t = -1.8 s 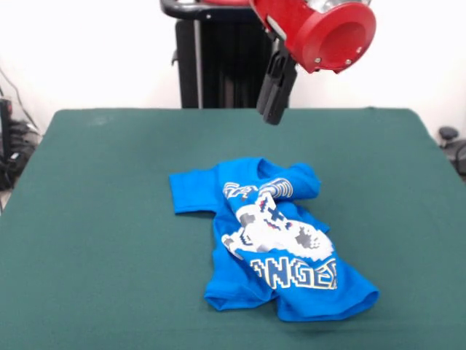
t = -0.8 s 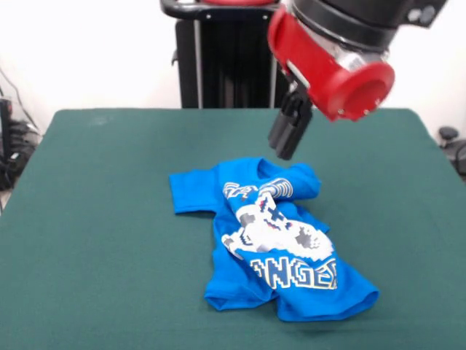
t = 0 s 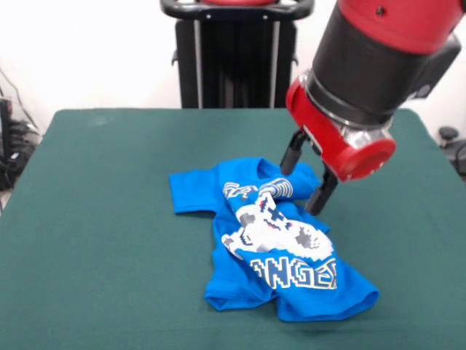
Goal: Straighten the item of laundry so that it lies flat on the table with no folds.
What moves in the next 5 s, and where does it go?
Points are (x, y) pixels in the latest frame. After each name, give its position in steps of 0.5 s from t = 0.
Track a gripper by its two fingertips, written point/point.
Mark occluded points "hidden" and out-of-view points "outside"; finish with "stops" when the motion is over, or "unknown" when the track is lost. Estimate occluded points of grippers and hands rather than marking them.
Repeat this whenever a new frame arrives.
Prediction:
gripper: (306, 206)/(288, 177) (320, 232)/(301, 203) (338, 231)/(319, 204) (340, 218)/(322, 192) (342, 231)/(323, 206) (343, 231)/(324, 208) (341, 221)/(322, 199) (314, 215)/(297, 194) (294, 231)/(277, 211) (296, 233)/(278, 213) (312, 232)/(296, 211)

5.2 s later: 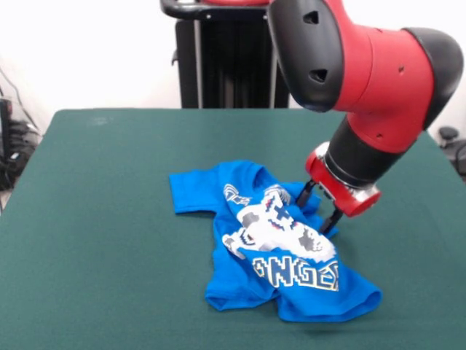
gripper: (318, 231)/(301, 210) (326, 222)/(309, 201) (332, 223)/(315, 202) (337, 241)/(319, 219) (337, 249)/(319, 227) (339, 247)/(321, 225) (339, 243)/(321, 223) (334, 244)/(315, 225) (332, 243)/(315, 227) (324, 232)/(324, 232) (333, 215)/(333, 215)

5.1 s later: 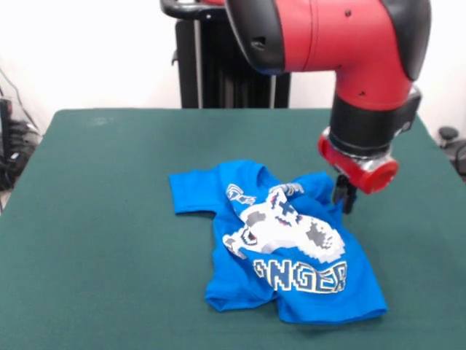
blue printed t-shirt: (280, 241) (293, 239) (330, 228) (370, 211) (378, 204) stops
gripper: (342, 209)/(342, 209) (395, 196)/(395, 196) (451, 185)/(451, 185) (457, 162)/(457, 162) (445, 155)/(433, 148) (433, 156)/(414, 142) (427, 153)/(408, 136) (455, 181)/(429, 163) (443, 236)/(416, 215) (376, 246)/(355, 223) (342, 257)/(323, 233)

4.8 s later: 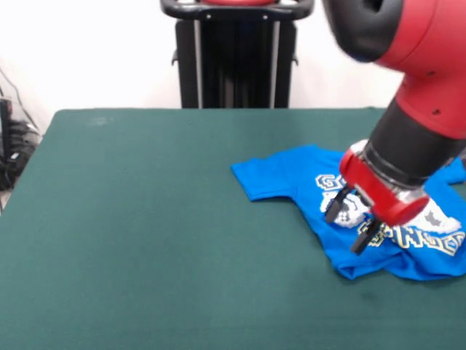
blue printed t-shirt: (378, 204) (378, 204) (378, 204) (378, 204) (378, 204) (378, 204) (377, 205) (377, 206) (379, 209) (373, 225) (352, 252)
gripper: (353, 249)/(333, 225) (330, 274)/(313, 250) (330, 271)/(314, 248) (349, 257)/(331, 235) (375, 251)/(355, 229) (375, 255)/(355, 233) (359, 266)/(341, 245) (359, 271)/(343, 252) (354, 269)/(354, 269) (334, 288)/(334, 288) (291, 309)/(291, 309)

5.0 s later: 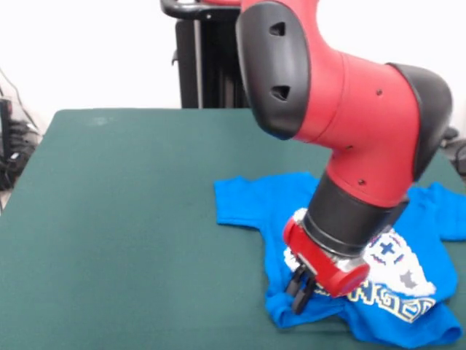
blue printed t-shirt: (352, 252) (344, 252) (330, 255) (310, 265) (291, 276) (284, 279) stops
gripper: (291, 309)/(291, 309) (268, 283)/(268, 283) (258, 236)/(258, 236) (231, 241)/(231, 241) (192, 269)/(192, 269) (187, 285)/(170, 263) (150, 220)/(141, 195) (177, 186)/(168, 163) (236, 221)/(223, 198) (251, 246)/(240, 223) (245, 257)/(235, 234)

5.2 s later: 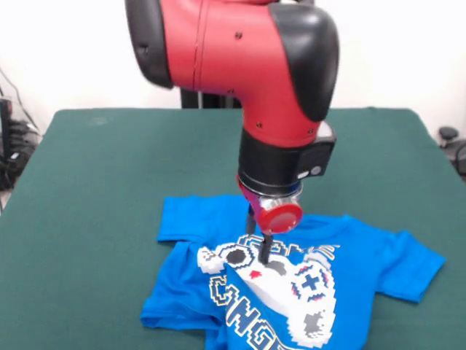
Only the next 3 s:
blue printed t-shirt: (282, 279) (282, 279) (282, 279) (283, 279) (283, 279) (284, 276) (289, 265)
gripper: (257, 258)/(248, 236) (279, 253)/(271, 232) (299, 249)/(290, 228) (304, 253)/(289, 233) (304, 255)/(292, 234) (307, 241)/(303, 218) (353, 187)/(348, 164)

